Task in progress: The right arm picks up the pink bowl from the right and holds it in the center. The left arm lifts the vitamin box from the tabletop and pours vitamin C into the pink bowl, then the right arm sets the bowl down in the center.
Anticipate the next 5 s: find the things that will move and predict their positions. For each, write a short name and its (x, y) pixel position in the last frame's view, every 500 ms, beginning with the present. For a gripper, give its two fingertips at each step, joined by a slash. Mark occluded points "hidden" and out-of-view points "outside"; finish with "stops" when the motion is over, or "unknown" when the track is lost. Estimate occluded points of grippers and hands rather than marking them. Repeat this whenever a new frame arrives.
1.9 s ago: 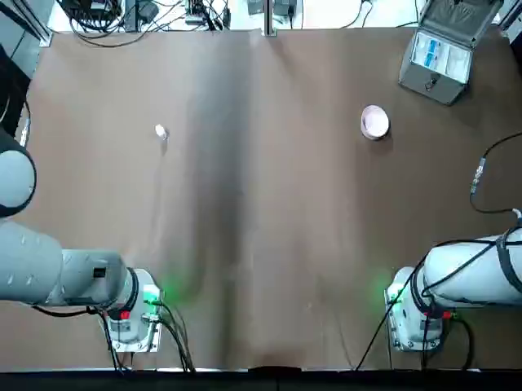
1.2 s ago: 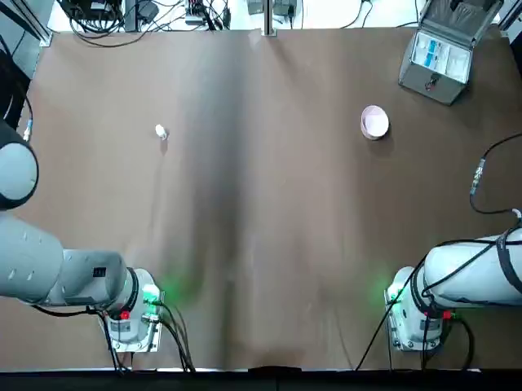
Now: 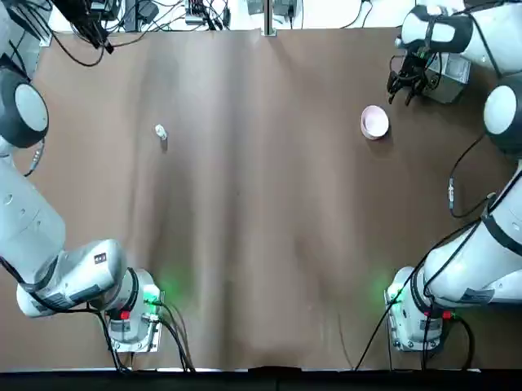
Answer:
pink bowl: (375, 122) (375, 122) (375, 122) (375, 122) (374, 122) (374, 123) (353, 115) (331, 107) (309, 99) (294, 95) (279, 91)
small white vitamin bottle: (162, 132) (162, 132) (162, 132) (162, 132) (162, 132) (162, 132) (163, 130) (165, 129) (167, 127) (183, 103) (200, 79)
left gripper: (112, 51)/(99, 47) (125, 75)/(118, 84) (138, 96)/(133, 114) (152, 111)/(142, 133) (159, 116)/(149, 140) (167, 122)/(158, 145) (170, 123)/(162, 142) (172, 124)/(165, 138) (174, 125)/(169, 134) (190, 101)/(185, 112) (206, 77)/(202, 89)
right gripper: (390, 103)/(406, 105) (387, 114)/(400, 116) (385, 122)/(394, 124) (384, 125)/(389, 125) (384, 128)/(387, 128) (383, 126)/(387, 126) (363, 119)/(366, 119) (341, 111)/(344, 111) (320, 103)/(322, 103) (304, 100)/(306, 99) (287, 96)/(290, 96)

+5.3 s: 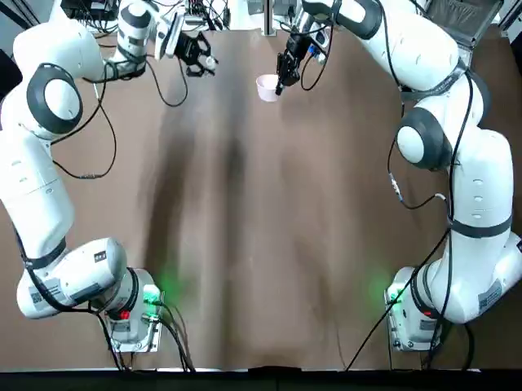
small white vitamin bottle: (210, 64) (229, 52) (244, 48) (253, 47) (256, 49) (257, 47) (257, 47) (259, 50) (261, 51) stops
left gripper: (217, 61)/(213, 73) (235, 50)/(231, 62) (251, 45)/(247, 58) (259, 43)/(255, 56) (263, 44)/(259, 56) (263, 42)/(258, 54) (264, 43)/(258, 53) (266, 47)/(260, 55) (268, 48)/(261, 55) stops

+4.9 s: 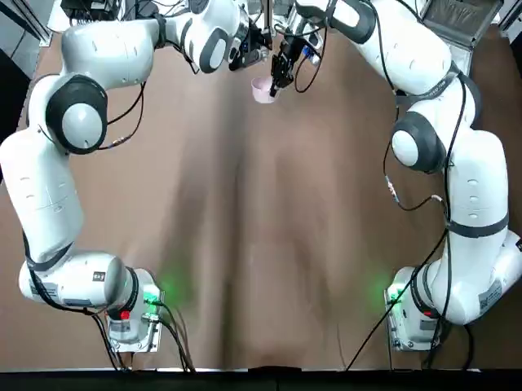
pink bowl: (264, 90) (264, 90) (264, 89) (264, 89) (264, 89) (263, 88) (263, 86) (263, 84) (264, 82) (269, 78) (274, 74)
small white vitamin bottle: (263, 53) (263, 57) (263, 59) (265, 58) (262, 59) (252, 63) (251, 64) (244, 58) (220, 55) (196, 66) (172, 77)
left gripper: (271, 48)/(265, 55) (272, 52)/(266, 57) (273, 55)/(268, 58) (274, 52)/(269, 56) (270, 53)/(265, 57) (260, 60)/(253, 63) (258, 61)/(250, 69) (248, 55)/(244, 67) (221, 52)/(221, 66) (199, 64)/(199, 76) (176, 75)/(176, 87)
right gripper: (271, 96)/(274, 96) (271, 95)/(274, 95) (271, 95)/(274, 95) (271, 95)/(274, 95) (271, 94)/(274, 94) (271, 94)/(274, 94) (271, 92)/(274, 92) (270, 90)/(273, 90) (271, 89)/(275, 89) (277, 86)/(280, 86) (282, 83)/(285, 83)

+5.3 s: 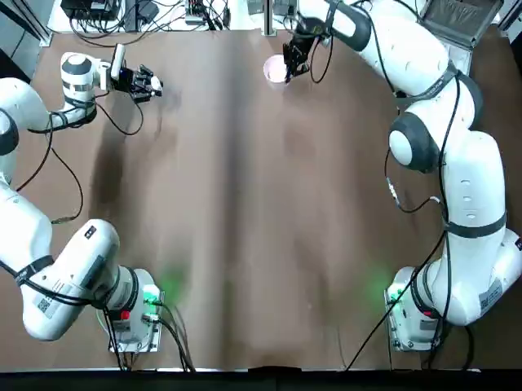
pink bowl: (277, 72) (271, 89) (271, 102) (271, 111) (270, 116) stops
small white vitamin bottle: (156, 84) (159, 106) (161, 115) stops
left gripper: (162, 83)/(161, 95) (165, 104)/(163, 116) (167, 112)/(165, 124) (167, 108)/(165, 126) (165, 92)/(160, 117) (161, 61)/(156, 88) (178, 39)/(168, 66) (203, 32)/(191, 57) (209, 23)/(195, 43) (206, 16)/(189, 32) (184, 12)/(166, 29)
right gripper: (285, 81)/(289, 81) (281, 98)/(284, 98) (281, 111)/(285, 110) (281, 117)/(285, 117) (278, 119)/(285, 121) (278, 105)/(295, 113) (309, 60)/(331, 68) (343, 24)/(369, 32) outside outside outside

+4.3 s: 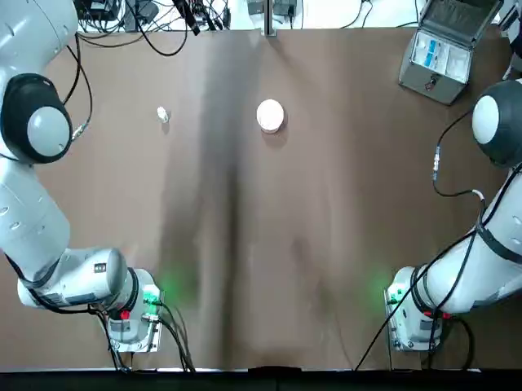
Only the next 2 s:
left gripper: (214, 18)/(197, 33) (191, 13)/(174, 30) (169, 8)/(150, 27) (156, 10)/(130, 25) outside

